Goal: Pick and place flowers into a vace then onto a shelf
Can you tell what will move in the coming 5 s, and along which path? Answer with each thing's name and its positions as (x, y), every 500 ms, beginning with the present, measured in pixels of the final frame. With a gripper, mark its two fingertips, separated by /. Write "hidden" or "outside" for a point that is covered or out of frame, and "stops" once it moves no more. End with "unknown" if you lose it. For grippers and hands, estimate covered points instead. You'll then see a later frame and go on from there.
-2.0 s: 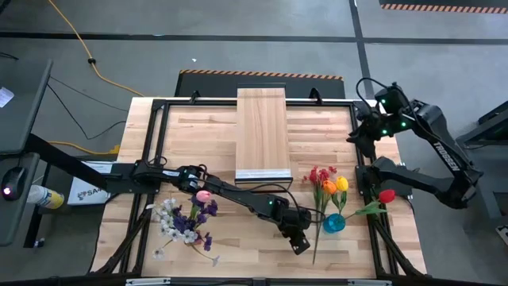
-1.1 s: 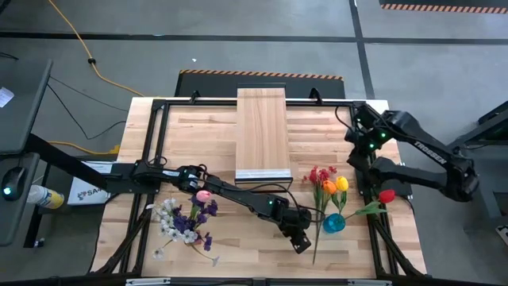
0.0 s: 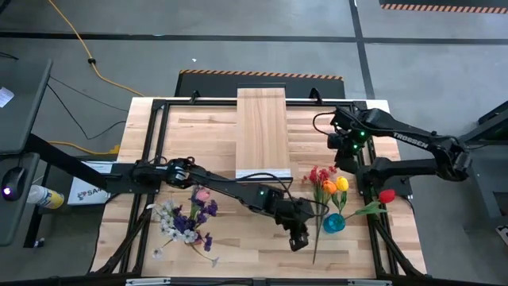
red flower bunch with green stem: (319, 202) (319, 202) (319, 202) (319, 202) (319, 202) (319, 202) (319, 202) (319, 201) (319, 200) (320, 190) (321, 180)
robot's left gripper: (305, 229)/(307, 236) (304, 211)/(306, 218) (303, 205)/(305, 211) (309, 215)/(312, 222) (317, 207)/(320, 215) (318, 192)/(321, 200) (315, 181)/(318, 190) stops
robot's right gripper: (334, 166)/(333, 161) (335, 174)/(333, 169) (331, 179)/(328, 174) (331, 182)/(327, 177) (333, 191)/(328, 186) (327, 194)/(322, 190) (322, 195)/(317, 191) (319, 194)/(315, 190) (320, 194)/(315, 190) (316, 186)/(316, 186) (321, 175)/(321, 175)

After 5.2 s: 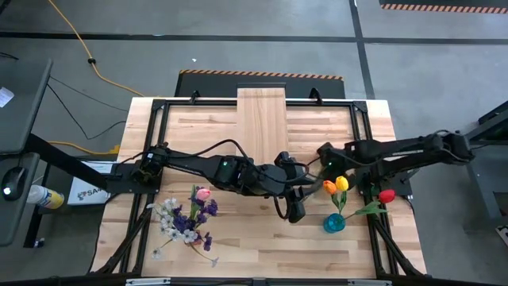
red flower bunch with green stem: (321, 176) (327, 162) (332, 149) (335, 138) (339, 127) (344, 114) (362, 84) (368, 71) (340, 81) (327, 88) (321, 92)
robot's left gripper: (314, 181)/(317, 190) (314, 181)/(317, 190) (314, 181)/(317, 190) (314, 181)/(317, 190) (314, 179)/(318, 188) (317, 176)/(320, 184) (317, 176)/(320, 185) (311, 161)/(315, 170) (296, 126)/(301, 134) (283, 119)/(288, 126) (280, 117)/(285, 125)
robot's right gripper: (325, 169)/(325, 169) (333, 155)/(333, 155) (332, 143)/(332, 143) (332, 136)/(332, 136) (339, 126)/(339, 126) (349, 108)/(349, 108) (368, 81)/(368, 81) (376, 68)/(376, 68) (347, 74)/(347, 74) (330, 83)/(330, 83) (329, 85)/(329, 85)

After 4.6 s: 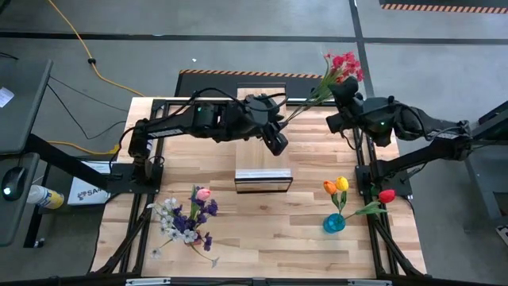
red flower bunch with green stem: (325, 89) (321, 93) (318, 99) (318, 102) (318, 103) (319, 103) (317, 102) (315, 101) (316, 93) (319, 79) (324, 68)
robot's left gripper: (282, 116)/(287, 123) (280, 117)/(285, 125) (279, 118)/(288, 133) (282, 121)/(290, 135) (286, 129)/(289, 135) (287, 133)/(288, 134) (284, 133)/(284, 134) (283, 130)/(284, 131) (283, 125)/(284, 126) (290, 112)/(291, 113) (295, 105)/(296, 106)
robot's right gripper: (330, 84)/(330, 84) (328, 87)/(328, 87) (324, 95)/(324, 95) (321, 102)/(321, 102) (321, 104)/(321, 104) (321, 103)/(321, 103) (323, 99)/(323, 99) (336, 85)/(336, 85) (355, 70)/(361, 61) (381, 54)/(396, 40) (376, 67)/(390, 54)

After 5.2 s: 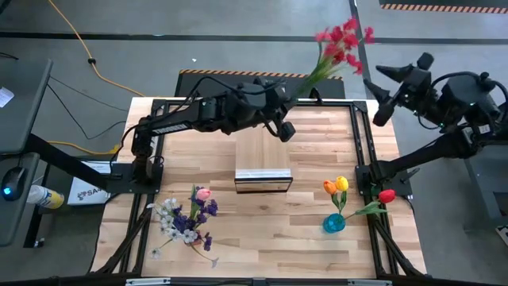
red flower bunch with green stem: (326, 65) (328, 64) (331, 71) (334, 81) (334, 81) (332, 78) stops
robot's left gripper: (296, 100)/(297, 101) (295, 93)/(296, 94) (298, 105)/(299, 107) (302, 117)/(303, 119) (303, 117)/(304, 119) (304, 116)/(305, 118) (299, 110)/(300, 112) (303, 114)/(304, 116) (304, 116)/(305, 118) (304, 119)/(305, 121) (305, 121)/(306, 123)
robot's right gripper: (364, 81)/(375, 68) (348, 112)/(350, 99) (325, 123)/(325, 108) (313, 117)/(311, 103) (312, 118)/(311, 104) (313, 119)/(311, 105) (315, 130)/(312, 117) (305, 126)/(303, 112) (304, 119)/(303, 102) (303, 111)/(303, 96) (304, 106)/(304, 92)

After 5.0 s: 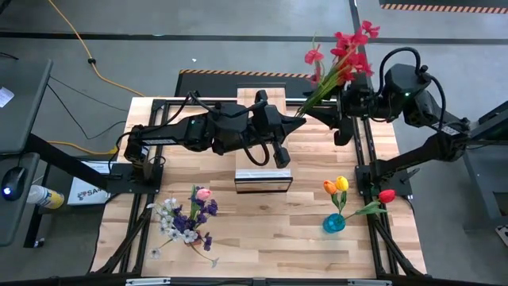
red flower bunch with green stem: (331, 75) (333, 77) (333, 80) (335, 73) (374, 56) (390, 69) (406, 82) (402, 124) (384, 161) (373, 187) (366, 192)
robot's left gripper: (305, 121)/(306, 123) (304, 122)/(305, 124) (303, 123)/(304, 125) (301, 118)/(306, 130) (300, 119)/(306, 135) (298, 123)/(304, 139) (292, 128)/(298, 142) (291, 128)/(297, 143) stops
robot's right gripper: (304, 106)/(304, 92) (304, 105)/(304, 102) (304, 104)/(304, 104) (311, 96)/(311, 96) (339, 78)/(339, 78) (348, 89)/(348, 89) (373, 112)/(373, 112) (385, 160)/(385, 160) (369, 197)/(369, 197) (367, 213)/(367, 213) (359, 208)/(359, 208)

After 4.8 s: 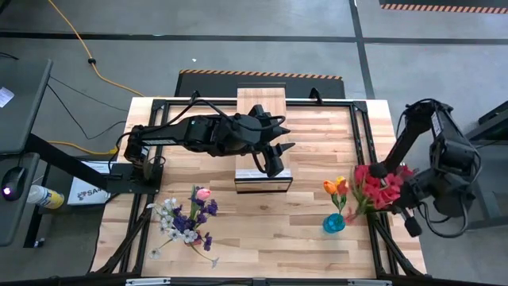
red flower bunch with green stem: (371, 193) (359, 190) (355, 192) (353, 192) (355, 191) (356, 189) (354, 191) (348, 198) (341, 205) stops
robot's right gripper: (363, 211)/(363, 211) (353, 206)/(353, 206) (349, 206)/(349, 206) (347, 207)/(347, 207) (350, 207)/(350, 207) (351, 208)/(351, 208) (348, 210)/(348, 210) (349, 213)/(348, 211) (354, 218)/(351, 210) (363, 220)/(359, 212) (375, 221)/(369, 214)

